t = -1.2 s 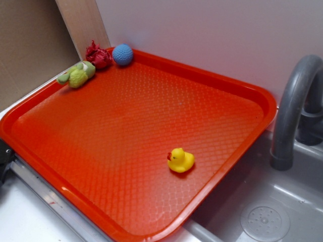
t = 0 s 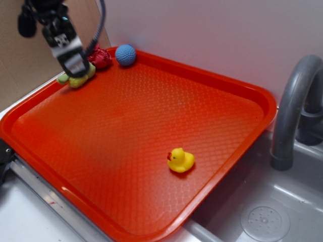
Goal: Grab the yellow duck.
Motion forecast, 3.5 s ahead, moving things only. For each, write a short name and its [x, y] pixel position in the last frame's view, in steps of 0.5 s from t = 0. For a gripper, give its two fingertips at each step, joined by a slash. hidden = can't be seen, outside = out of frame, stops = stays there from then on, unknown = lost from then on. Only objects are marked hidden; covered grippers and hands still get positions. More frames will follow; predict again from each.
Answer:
yellow rubber duck: [181, 161] [181, 161] [181, 161] [180, 160] [180, 160] [180, 160] [138, 115] [95, 70]
black robot gripper: [80, 76]/[84, 53] [154, 128]/[153, 99] [185, 170]/[184, 138] [180, 176]/[182, 143] [175, 181]/[181, 149] [173, 184]/[180, 155] [130, 135]/[137, 112] [85, 87]/[94, 67]

